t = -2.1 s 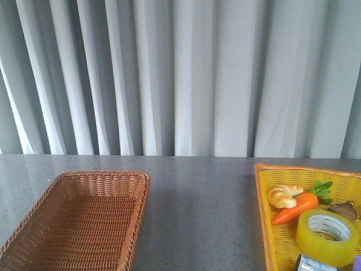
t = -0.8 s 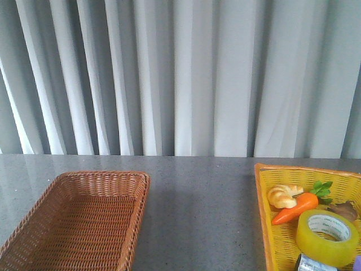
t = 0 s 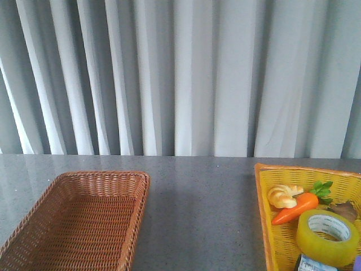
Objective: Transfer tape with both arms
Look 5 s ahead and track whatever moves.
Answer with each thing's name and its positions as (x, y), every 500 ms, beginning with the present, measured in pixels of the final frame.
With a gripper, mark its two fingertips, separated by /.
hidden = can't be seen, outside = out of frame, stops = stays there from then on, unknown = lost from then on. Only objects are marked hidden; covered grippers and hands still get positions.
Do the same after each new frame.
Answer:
yellow tape roll: (327, 238) (327, 238) (327, 238) (327, 238) (327, 238) (327, 238) (327, 238) (328, 236) (326, 234) (276, 236) (225, 238)
robot's left gripper: outside outside outside outside/(13, 160) outside/(10, 153) outside/(9, 158) outside/(17, 172) outside/(17, 175) outside/(17, 177) stops
robot's right gripper: outside outside outside outside outside (349, 202)/outside (339, 231)/outside (344, 238)/(358, 237) (352, 230)/outside (298, 157)/(306, 155) (223, 204)/(230, 202)

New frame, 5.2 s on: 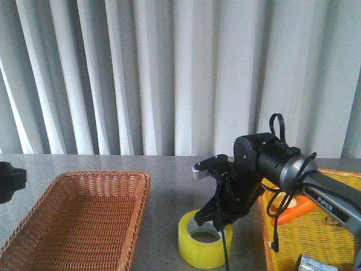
yellow tape roll: (205, 239) (205, 239) (204, 240) (204, 241) (204, 241) (203, 241) (204, 203) (150, 162) (91, 197) (89, 222) (91, 225)
robot's left gripper: outside/(17, 178) outside/(17, 179) (29, 147)/(58, 149) (150, 160)/(172, 168) (180, 202)/(200, 212) (183, 229)/(195, 236) (189, 198)/(197, 202) (133, 143)/(141, 146) (66, 185)/(73, 187) (71, 203)/(79, 204) (69, 206)/(87, 209)
robot's right gripper: (217, 226)/(224, 223) (214, 204)/(231, 196) (349, 101)/outside outside outside stops

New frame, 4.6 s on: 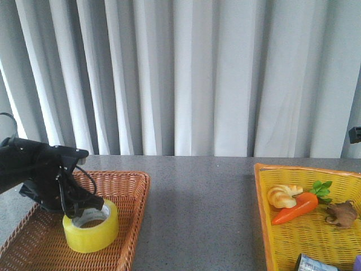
robot's left gripper: (71, 209)/(81, 211) (70, 184)/(89, 186) (56, 99)/(57, 99) (51, 91)/(51, 91) (22, 80)/(22, 80) outside outside outside stops

